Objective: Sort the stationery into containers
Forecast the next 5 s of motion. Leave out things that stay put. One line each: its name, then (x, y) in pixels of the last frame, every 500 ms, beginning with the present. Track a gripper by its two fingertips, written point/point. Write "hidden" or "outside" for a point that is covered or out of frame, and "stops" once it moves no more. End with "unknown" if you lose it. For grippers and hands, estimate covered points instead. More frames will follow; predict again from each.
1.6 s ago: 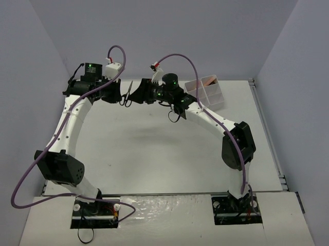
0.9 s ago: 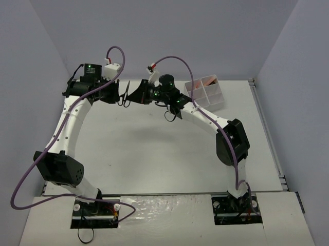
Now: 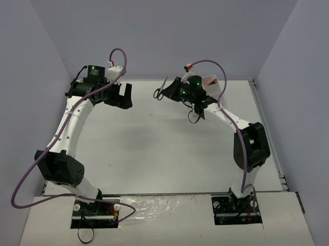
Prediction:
black-handled scissors: (160, 91) (183, 94) (207, 98) (213, 100) (212, 100) hidden hidden (218, 101) hidden hidden hidden
robot's left gripper: (115, 100)/(132, 106) (112, 104)/(129, 109) (106, 109)/(124, 114) (103, 112)/(121, 117) (102, 111)/(120, 117) (76, 107)/(97, 110) (44, 149)/(69, 147) (51, 163)/(73, 162) (53, 168)/(73, 166) (58, 167)/(69, 166) (62, 170)/(68, 169)
robot's right gripper: (160, 93)/(162, 93) (215, 85)/(217, 86) (222, 97)/(223, 98) (217, 98)/(218, 99) (213, 97)/(220, 101) (206, 86)/(215, 91) (183, 88)/(193, 90) (179, 90)/(190, 92) (180, 90)/(192, 91) (182, 89)/(193, 90) (183, 89)/(195, 90)

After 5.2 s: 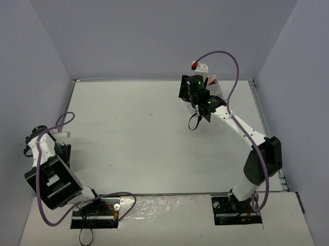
clear bottle with blue cap: hidden (81, 122) (106, 111) (128, 104) (133, 105) (134, 105) (134, 105) (134, 105) (134, 105) (135, 105) (159, 96)
robot's left gripper: (62, 170)/(68, 169) (57, 147)/(64, 147) (108, 103)/(112, 106) (127, 103)/(131, 107) (130, 104)/(133, 108) (131, 105)/(134, 109) (131, 106)/(134, 109) (132, 104)/(135, 108) (132, 105)/(135, 108) (132, 105)/(135, 109) (125, 95)/(137, 108)
robot's right gripper: (183, 89)/(195, 90) (175, 92)/(187, 90) (152, 113)/(159, 102) (137, 115)/(142, 102) (133, 114)/(137, 102) (129, 113)/(133, 102) (129, 111)/(132, 104) (133, 111)/(135, 104) (133, 112)/(136, 103) (133, 111)/(135, 105) (146, 103)/(150, 98)

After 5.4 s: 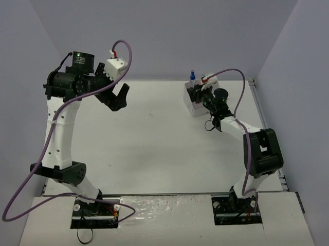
clear bottle with blue cap: (193, 82) (203, 86) (201, 93) (201, 95) (199, 95) (197, 94) (199, 93) (200, 92) (198, 92) stops
robot's left gripper: (112, 91)/(126, 105) (99, 97)/(115, 108) (99, 97)/(115, 108) (99, 97)/(115, 108) (97, 97)/(113, 108) (97, 98)/(113, 110) stops
robot's right gripper: (188, 89)/(193, 87) (198, 93)/(203, 92) (196, 100)/(201, 99) (195, 102)/(200, 101) (195, 101)/(200, 100) (194, 101)/(201, 100) (195, 100)/(200, 99) (196, 99)/(200, 99) (193, 99)/(200, 99) (193, 99)/(201, 98) (194, 95)/(203, 93)

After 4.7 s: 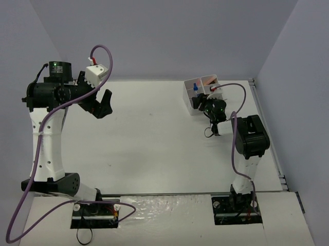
robot's right gripper: (193, 98)/(202, 97) (193, 95)/(204, 93) (192, 89)/(204, 86) (190, 88)/(201, 84) (192, 91)/(196, 89) (190, 90)/(195, 88) (190, 90)/(195, 88) (190, 90)/(195, 88) (190, 90)/(195, 88) stops

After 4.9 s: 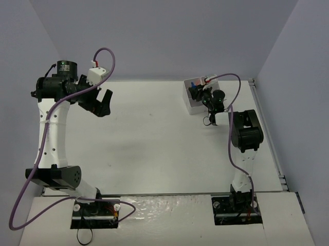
clear bottle with blue cap: (196, 91) (189, 81) (165, 75) (155, 73) (148, 71) (149, 69) (149, 74) (151, 78) (163, 78) hidden hidden
robot's left gripper: (94, 103)/(110, 113) (109, 86)/(120, 93) (125, 93)/(137, 99) (143, 87)/(155, 91) (145, 85)/(153, 88) (146, 84)/(154, 86) (148, 88)/(151, 89) (144, 90)/(148, 93) (130, 84)/(144, 94) (113, 88)/(130, 98) (99, 98)/(117, 105)
robot's right gripper: (190, 88)/(195, 86) (183, 78)/(187, 75) (156, 69)/(160, 66) (144, 64)/(149, 64) (142, 63)/(147, 63) (142, 60)/(147, 62) (142, 64)/(147, 66) (144, 72)/(148, 71) (157, 69)/(161, 69) (199, 79)/(205, 78) (198, 87)/(203, 87)

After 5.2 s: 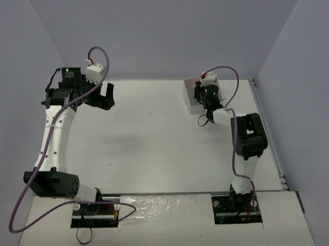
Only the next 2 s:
robot's left gripper: (96, 98)/(114, 104) (92, 98)/(110, 103) (92, 98)/(110, 103) (88, 98)/(107, 103) (70, 117)/(90, 119)
robot's right gripper: (196, 89)/(201, 88) (194, 91)/(200, 90) (189, 94)/(202, 91) (207, 72)/(227, 72) (256, 101)/(272, 114)

